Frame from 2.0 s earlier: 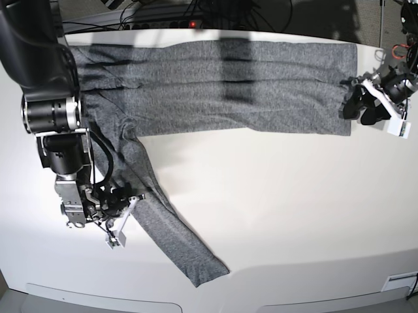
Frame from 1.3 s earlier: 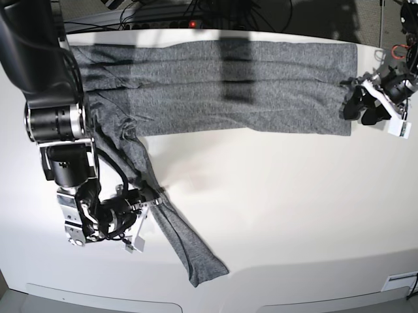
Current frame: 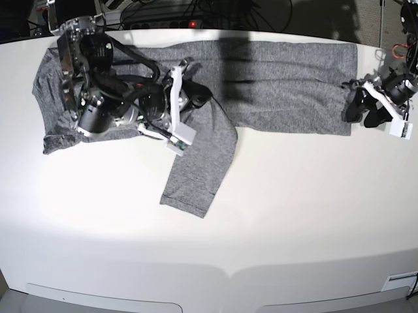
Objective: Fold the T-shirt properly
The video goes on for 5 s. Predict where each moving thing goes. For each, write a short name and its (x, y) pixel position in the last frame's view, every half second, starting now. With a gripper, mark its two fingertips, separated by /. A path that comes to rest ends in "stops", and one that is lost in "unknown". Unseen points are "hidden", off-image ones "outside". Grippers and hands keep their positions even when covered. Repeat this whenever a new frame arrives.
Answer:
robot's left gripper: (358, 124)/(343, 118) (358, 124)/(343, 118) (358, 125)/(343, 119) (320, 148)/(303, 137) (218, 176)/(197, 162) (189, 173)/(171, 161) (189, 167)/(173, 155) (194, 179)/(177, 167) (195, 188)/(178, 177) (193, 170)/(186, 165) (186, 167)/(185, 167)
robot's right gripper: (208, 107)/(207, 108) (222, 103)/(221, 104) (246, 81)/(236, 100) (132, 159)/(117, 171) (79, 134)/(65, 138) (79, 131)/(65, 135) stops

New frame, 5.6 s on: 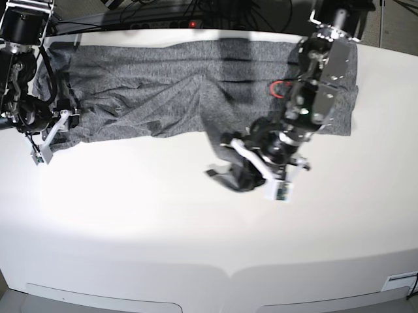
grey long-sleeve T-shirt: (193, 93) (192, 90) (192, 89) (192, 89) (192, 89) (192, 89) (192, 89) (192, 89) (196, 89) (214, 90) (206, 91)
robot's left gripper: (229, 181)/(228, 180) (288, 137)/(287, 137) (320, 110)/(319, 110) (351, 106)/(330, 105) (388, 115)/(368, 114) (364, 88)/(351, 85) (354, 97)/(347, 99) (334, 95)/(328, 96) (330, 98)/(330, 98) (367, 104)/(366, 104) (340, 101)/(339, 101)
robot's right gripper: (79, 132)/(65, 136) (79, 132)/(65, 136) (79, 132)/(66, 136) (79, 132)/(66, 136) (79, 131)/(66, 135) (79, 129)/(65, 133) (79, 129)/(65, 133) (79, 129)/(65, 133) (79, 129)/(65, 133) (79, 128)/(65, 132) (92, 127)/(78, 131)

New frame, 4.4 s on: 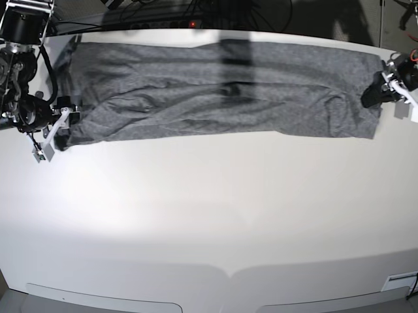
grey long-sleeve T-shirt: (214, 90) (211, 91) (189, 91) (175, 91) (168, 91) stops
robot's left gripper: (362, 104)/(361, 104) (355, 109)/(354, 108) (290, 108)/(289, 107) (204, 91)/(202, 90) (177, 110)/(175, 109) (174, 117)/(159, 103) (207, 98)/(193, 84) (197, 89)/(196, 89) (162, 55)/(155, 42) (204, 101)/(194, 90) (206, 88)/(198, 79)
robot's right gripper: (79, 128)/(65, 132) (91, 127)/(77, 131) stops

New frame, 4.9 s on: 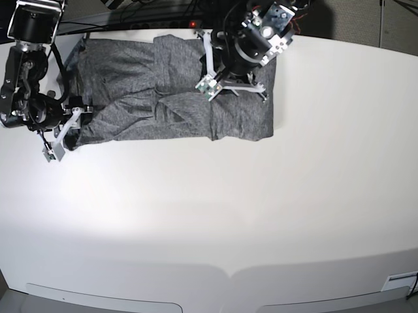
robot's left gripper: (208, 88)/(200, 79) (199, 104)/(190, 94) (192, 108)/(192, 108) (159, 140)/(159, 140) (167, 146)/(157, 138) (198, 167)/(193, 164) (304, 141)/(304, 141) (335, 102)/(335, 102) (330, 91)/(330, 91) stops
robot's right gripper: (91, 129)/(77, 133) (91, 128)/(77, 132) (91, 128)/(77, 132) (91, 128)/(77, 132) (91, 128)/(77, 132) (62, 129)/(49, 133) (56, 119)/(44, 122) (53, 104)/(43, 103) (62, 110)/(52, 109) (62, 110)/(52, 109) (65, 110)/(62, 110)

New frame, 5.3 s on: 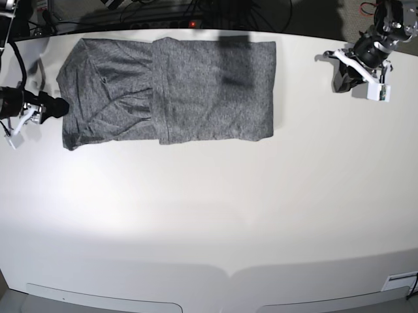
grey long-sleeve T-shirt: (167, 91) (167, 91) (167, 91) (167, 91) (168, 91) (173, 90) (173, 89) (170, 88) (173, 88) (196, 91) (206, 90)
robot's left gripper: (330, 91)/(330, 91) (330, 91)/(330, 91) (330, 91)/(330, 91) (330, 91)/(330, 91) (330, 91)/(330, 91) (330, 91)/(330, 91) (333, 88)/(333, 88) (317, 91)/(317, 91) (291, 92)/(291, 92) (269, 88)/(269, 88) (269, 89)/(269, 89)
robot's right gripper: (68, 112)/(53, 111) (84, 113)/(70, 111) (91, 107)/(77, 106) (79, 99)/(65, 98) (107, 85)/(95, 88) (114, 83)/(107, 84) (84, 89)/(83, 89) (96, 93)/(95, 93) (148, 107)/(148, 107) (212, 135)/(212, 136) (253, 105)/(252, 106)

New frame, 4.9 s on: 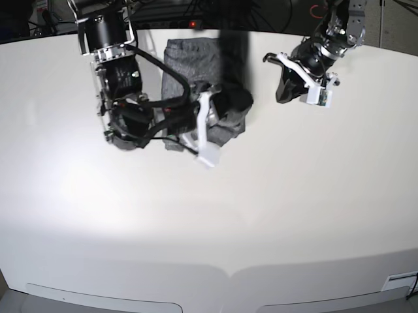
grey long-sleeve T-shirt: (204, 91) (212, 89) (217, 89) (218, 90) (218, 90) (221, 89) (225, 87) (227, 87) (235, 103) (248, 127) (257, 128)
robot's left gripper: (269, 89)/(269, 89) (281, 95)/(272, 92) (340, 104)/(329, 103) (305, 106)/(294, 100) (213, 107)/(207, 103) (249, 78)/(244, 75) (247, 37)/(242, 34) (224, 61)/(224, 61) (239, 84)/(239, 84) (284, 141)/(284, 141) (297, 156)/(297, 156)
robot's right gripper: (246, 115)/(245, 116) (266, 95)/(258, 109) (261, 155)/(253, 170) (171, 184)/(158, 194) (150, 164)/(137, 172) (150, 164)/(137, 173) (183, 158)/(174, 166) (208, 161)/(208, 161) (199, 133)/(198, 133) (219, 109)/(218, 109) (212, 130)/(211, 130)

